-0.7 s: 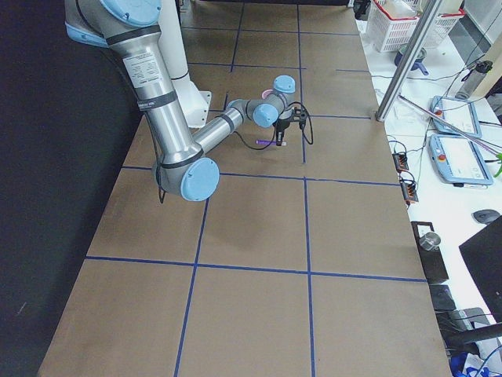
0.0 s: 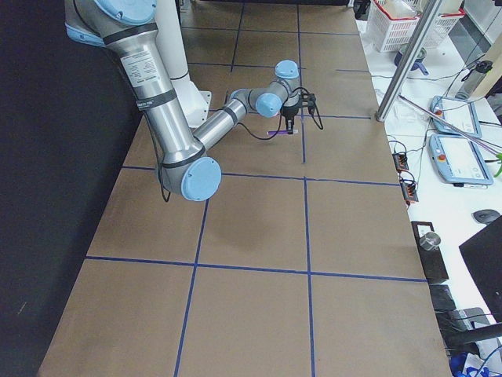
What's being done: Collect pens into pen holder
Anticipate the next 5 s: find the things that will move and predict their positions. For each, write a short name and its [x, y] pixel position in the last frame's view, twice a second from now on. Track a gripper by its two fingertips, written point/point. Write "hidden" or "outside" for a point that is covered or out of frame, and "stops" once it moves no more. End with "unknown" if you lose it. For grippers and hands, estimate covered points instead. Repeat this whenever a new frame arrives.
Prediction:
purple pen: [282, 132] [289, 116] [295, 100] [293, 91] [287, 86] [280, 81] [276, 82] [275, 86] [274, 90] [273, 93] [272, 94]
robot's right gripper: [290, 131]/[290, 134] [301, 117]/[301, 120] [306, 97]/[306, 100] [304, 78]/[305, 81] [294, 72]/[295, 74] [282, 72]/[283, 74] [283, 76]/[284, 79] [283, 81]/[284, 83] [282, 79]/[284, 85] [285, 69]/[291, 82] [301, 84]/[306, 99]

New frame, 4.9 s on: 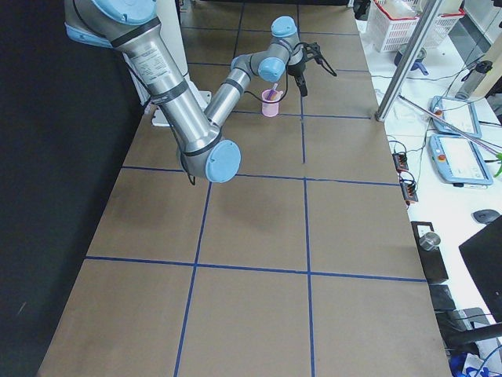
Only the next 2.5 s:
robot's right gripper: [299, 80]/[305, 95] [304, 118]/[309, 136] [301, 170]/[310, 191] [293, 226]/[304, 251] [269, 249]/[278, 277] [262, 251]/[271, 280]

